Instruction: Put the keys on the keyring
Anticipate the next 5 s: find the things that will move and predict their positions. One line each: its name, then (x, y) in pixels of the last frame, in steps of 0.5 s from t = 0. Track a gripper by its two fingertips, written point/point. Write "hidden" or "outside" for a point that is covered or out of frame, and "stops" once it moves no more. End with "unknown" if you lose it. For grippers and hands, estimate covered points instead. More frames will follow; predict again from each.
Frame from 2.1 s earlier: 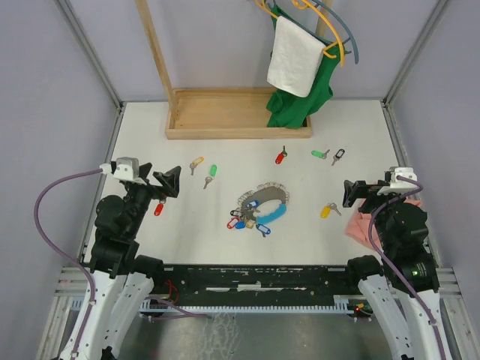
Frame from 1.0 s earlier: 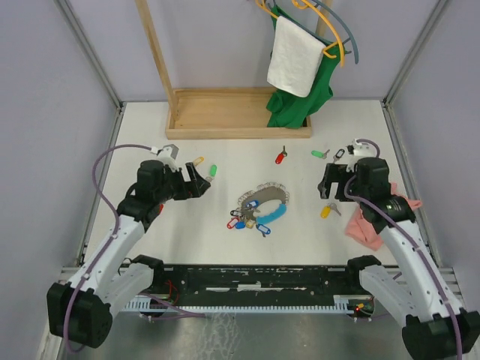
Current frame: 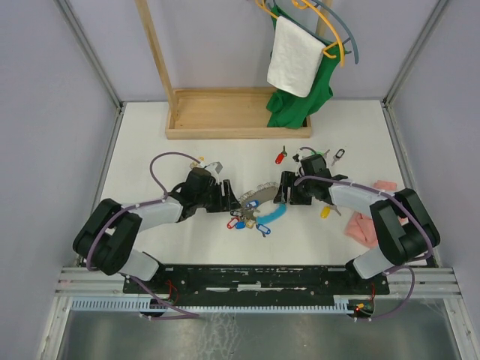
large keyring with blue handle: (261, 206) (259, 209) (256, 212) (257, 214) (258, 216) (260, 213) (265, 204) (270, 189) (269, 204) stops
robot's left gripper: (227, 207)/(240, 206) (237, 200)/(243, 200) (225, 190)/(237, 189) (217, 219)/(227, 217) (221, 223)/(227, 222) (225, 214)/(230, 213) (224, 209)/(235, 206) (231, 201)/(243, 198) (235, 199)/(247, 194) (232, 208)/(243, 203) (241, 225)/(248, 223)
robot's right gripper: (275, 201)/(289, 203) (264, 221)/(274, 220) (268, 212)/(285, 205) (254, 195)/(265, 188) (245, 198)/(250, 195) (253, 192)/(253, 192) (262, 187)/(262, 187) (264, 176)/(264, 176) (264, 189)/(264, 189) (261, 205)/(263, 204) (269, 214)/(277, 209)

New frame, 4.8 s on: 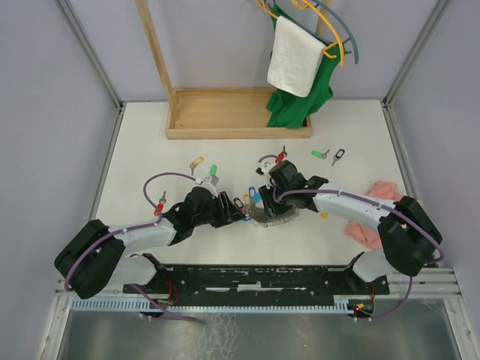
large keyring with blue handle: (270, 207) (268, 207) (267, 207) (266, 206) (265, 205) (265, 205) (260, 204) (250, 202) (252, 214) (254, 220) (254, 221)
robot's left gripper: (237, 218)/(244, 216) (246, 219)/(255, 220) (249, 216)/(255, 221) (249, 217)/(252, 221) (249, 217)/(252, 221) (250, 215)/(250, 215) (239, 204)/(239, 204) (239, 194)/(239, 194) (248, 202)/(248, 202) (249, 205)/(249, 205) (251, 207)/(251, 207)
robot's right gripper: (265, 214)/(272, 210) (275, 212)/(286, 206) (287, 208)/(299, 200) (292, 210)/(305, 202) (292, 210)/(305, 202) (291, 211)/(305, 202) (280, 201)/(295, 190) (262, 201)/(271, 185) (257, 207)/(258, 191) (253, 205)/(252, 197) (251, 206)/(251, 205)

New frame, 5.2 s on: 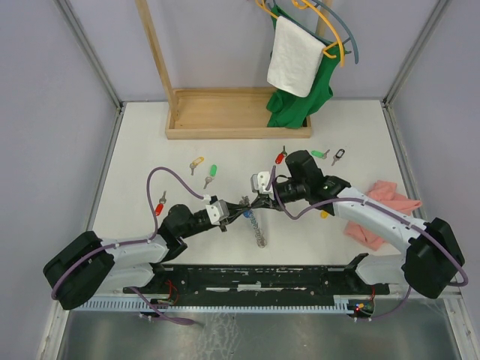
large keyring with blue handle: (254, 222) (256, 218) (262, 221) (262, 221) (261, 221) (260, 220) (254, 215) (244, 209) (243, 209) (244, 212) (245, 214)
robot's left gripper: (251, 207)/(251, 207) (253, 203)/(253, 204) (253, 203)/(254, 207) (257, 203)/(258, 207) (258, 202)/(259, 205) (258, 203)/(258, 203) (247, 201)/(247, 201) (237, 194)/(237, 194) (238, 196)/(238, 196) stops
robot's right gripper: (251, 206)/(251, 206) (255, 202)/(255, 202) (260, 205)/(260, 205) (260, 204)/(260, 204) (260, 204)/(260, 204) (260, 203)/(259, 201) (273, 200)/(279, 190) (313, 202)/(326, 201) (326, 204)/(335, 206) (329, 203)/(334, 204) (330, 203)/(330, 203)

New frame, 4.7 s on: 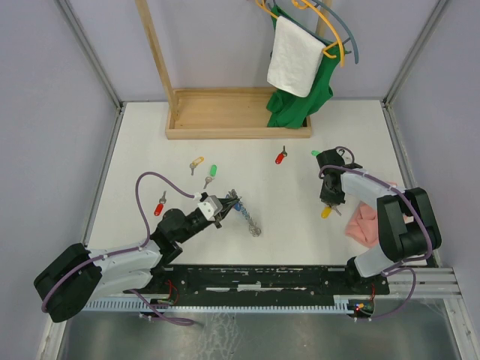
large keyring with blue handle: (245, 213) (245, 214) (247, 217) (247, 217) (247, 217) (247, 218) (247, 218) (247, 218) (249, 221) (256, 227) (256, 227)
key with yellow tag: (330, 210) (317, 211) (289, 211) (289, 211) (289, 212) (289, 212) (289, 213) (281, 204) (275, 204) (266, 213) hidden
robot's left gripper: (239, 198)/(239, 198) (240, 200)/(240, 200) (242, 202)/(242, 202) (242, 203)/(242, 203) (242, 203)/(242, 203) (242, 203)/(242, 203) (242, 203)/(242, 203) (241, 202)/(241, 202) (246, 206)/(246, 206) (250, 211)/(250, 211) (250, 211)/(250, 211)
robot's right gripper: (330, 203)/(332, 203) (313, 202)/(313, 202) (281, 204)/(281, 204) (281, 210)/(285, 208) (282, 208)/(283, 207) (282, 208)/(283, 208) (283, 208)/(283, 208) (279, 201)/(279, 201) (273, 204)/(273, 204) (265, 209)/(265, 209) (259, 210)/(259, 210)

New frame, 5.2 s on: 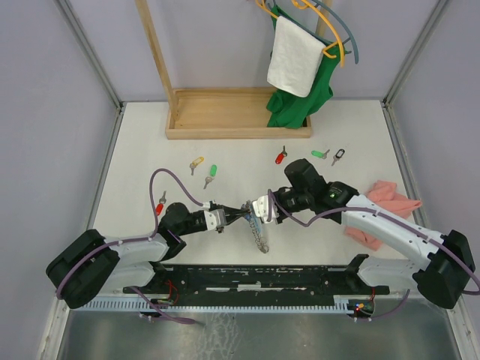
robot's left gripper: (250, 211)/(250, 211) (250, 211)/(250, 211) (250, 211)/(250, 211) (250, 211)/(250, 211) (250, 210)/(250, 210) (249, 210)/(249, 210) (249, 208)/(249, 208) (249, 208)/(249, 208) (249, 207)/(249, 207) (249, 204)/(249, 204) (248, 201)/(248, 201)

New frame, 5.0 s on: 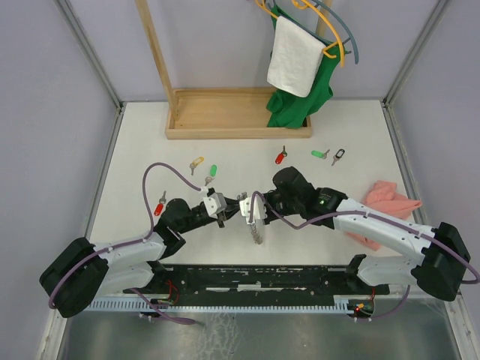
large keyring with blue handle: (252, 219) (249, 215) (248, 215) (248, 216) (248, 217) (253, 224) (256, 226) stops

